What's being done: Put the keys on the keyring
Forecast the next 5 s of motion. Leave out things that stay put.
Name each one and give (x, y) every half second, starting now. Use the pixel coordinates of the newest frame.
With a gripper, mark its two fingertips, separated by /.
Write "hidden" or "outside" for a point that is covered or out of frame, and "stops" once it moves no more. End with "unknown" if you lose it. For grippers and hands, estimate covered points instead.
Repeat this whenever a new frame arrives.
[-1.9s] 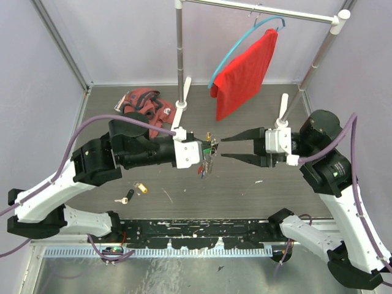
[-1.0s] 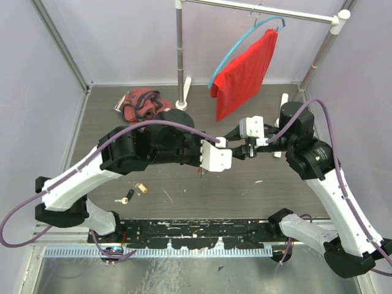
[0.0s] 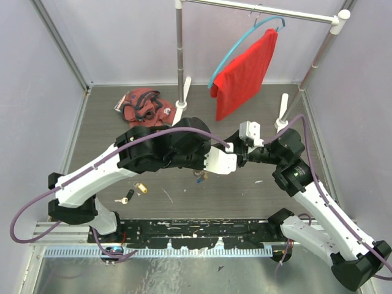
large keyring with colored tagged keys: (205, 162) (203, 160) (202, 168) (202, 169) (202, 165) (201, 171) (205, 169) (208, 163) (206, 167) (206, 168) (208, 165)
robot's left gripper: (200, 151)/(200, 151) (201, 151)/(201, 151) (200, 151)/(200, 151) (200, 152)/(200, 152) (200, 151)/(200, 151) (196, 143)/(196, 157) (186, 134)/(192, 151) (196, 138)/(199, 151) (200, 144)/(201, 153) (202, 148)/(203, 155) (205, 148)/(206, 154)
robot's right gripper: (208, 155)/(209, 148) (203, 154)/(204, 148) (203, 154)/(203, 149) (202, 155)/(203, 150) (201, 154)/(202, 153) (203, 153)/(203, 153) (208, 154)/(208, 154) (209, 157)/(209, 157) (210, 154)/(210, 154) stops

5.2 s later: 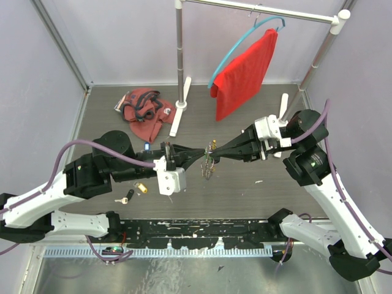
large keyring with colored tagged keys: (209, 162) (206, 164) (207, 155) (206, 154) (207, 150) (208, 144) (208, 139) (205, 145) (205, 154) (205, 160) (207, 161)
robot's left gripper: (206, 152)/(206, 152) (205, 148)/(205, 148) (204, 143)/(204, 143) (204, 139)/(204, 139) (207, 137)/(207, 137) (208, 134)/(208, 134) (208, 132)/(210, 139) (195, 127)/(199, 137) (202, 135)/(205, 146) (204, 141)/(207, 148) (207, 146)/(208, 149)
robot's right gripper: (210, 153)/(210, 153) (210, 149)/(210, 149) (209, 142)/(209, 142) (210, 135)/(210, 135) (210, 132)/(210, 132) (210, 127)/(210, 127) (209, 124)/(209, 124) (206, 129)/(206, 129) (208, 141)/(208, 141) (209, 146)/(209, 146) (210, 147)/(210, 147)

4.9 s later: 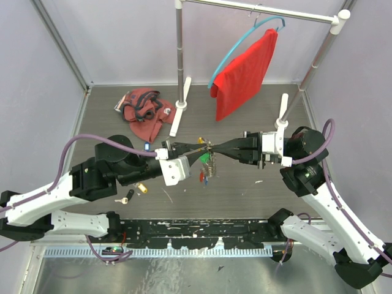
robot's left gripper: (207, 146)/(208, 150) (208, 147)/(209, 151) (208, 149)/(208, 149) (206, 150)/(206, 150) (205, 151)/(205, 151) (206, 151)/(206, 151) (204, 151)/(204, 151) (204, 145)/(205, 153) (187, 136)/(190, 145) (195, 143)/(198, 152) (196, 148)/(199, 157)

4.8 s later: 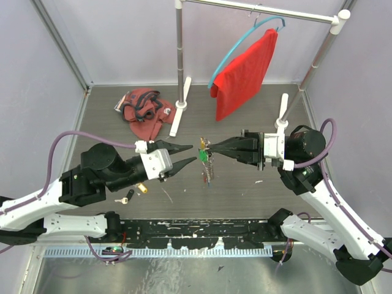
large keyring with colored tagged keys: (206, 160) (206, 165) (205, 165) (206, 167) (208, 165) (211, 161) (204, 160) (207, 158) (208, 158) (207, 165) (209, 177)
robot's left gripper: (194, 148)/(197, 157) (200, 150)/(203, 160) (206, 153)/(209, 165) (207, 159)/(207, 160) (205, 157)/(206, 157) (211, 157)/(211, 157) (205, 151)/(206, 157) (203, 149)/(205, 154) (201, 146)/(204, 156) (190, 144)/(195, 155) (182, 148)/(189, 168)
robot's right gripper: (207, 147)/(207, 147) (207, 151)/(207, 151) (208, 154)/(208, 154) (208, 154)/(208, 154) (208, 152)/(208, 152) (208, 151)/(208, 151) (207, 146)/(207, 146) (206, 148)/(206, 148) (207, 148)/(207, 148) (208, 151)/(208, 151) (212, 169)/(212, 169)

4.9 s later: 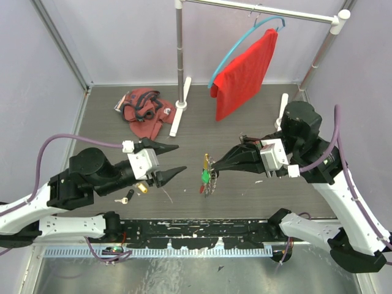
large keyring with colored tagged keys: (209, 176) (210, 187) (208, 188) (209, 189) (204, 181) (198, 174) (189, 167) (181, 154) (187, 157) (204, 171) (191, 170)
robot's left gripper: (180, 148)/(188, 166) (196, 158)/(201, 184) (203, 160)/(205, 175) (206, 168)/(205, 183) (208, 180)/(208, 180) (194, 172)/(194, 172) (186, 165)/(186, 165) (178, 149)/(178, 149) (179, 151)/(179, 151) (202, 163)/(202, 163) (191, 163)/(194, 164)
robot's right gripper: (212, 168)/(212, 168) (212, 177)/(212, 177) (212, 177)/(212, 177) (212, 178)/(212, 178) (211, 175)/(211, 175) (213, 171)/(210, 162) (208, 147)/(214, 121) (221, 108)/(246, 100) (234, 113)/(259, 110) (246, 116)/(272, 116) (239, 118)/(265, 117)

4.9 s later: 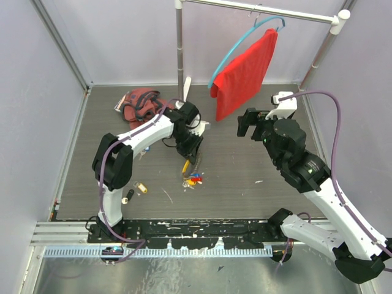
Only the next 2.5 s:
robot's left gripper: (192, 162)/(194, 163) (173, 150)/(186, 155) (145, 133)/(163, 134) (113, 126)/(134, 124) (106, 135)/(128, 132) (103, 141)/(124, 135)
robot's right gripper: (240, 117)/(265, 117) (239, 119)/(264, 118) (237, 121)/(262, 114) (253, 123)/(275, 122) stops

